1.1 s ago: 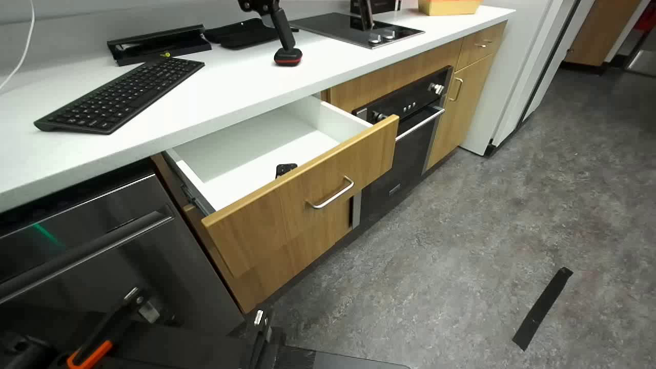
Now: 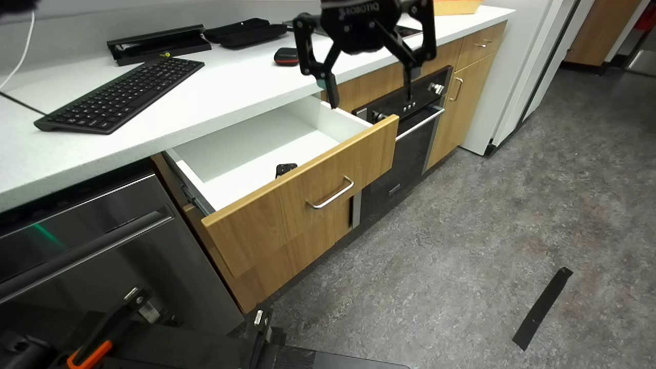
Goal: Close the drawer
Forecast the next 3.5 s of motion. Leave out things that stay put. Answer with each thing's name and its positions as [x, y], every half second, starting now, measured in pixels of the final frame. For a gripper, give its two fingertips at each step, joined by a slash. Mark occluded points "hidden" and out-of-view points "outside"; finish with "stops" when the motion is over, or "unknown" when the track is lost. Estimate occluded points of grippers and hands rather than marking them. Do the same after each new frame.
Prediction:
wooden drawer with metal handle: [287, 178] [287, 178] [287, 178] [287, 178] [285, 177] [277, 171] [261, 159] [250, 151]
black two-finger gripper: [334, 108]/[408, 99] [359, 147]/[422, 149] [359, 147]/[421, 149] [378, 176]/[433, 182] [379, 192]/[425, 200] [356, 183]/[395, 192] [323, 165]/[358, 172] [305, 153]/[338, 157]

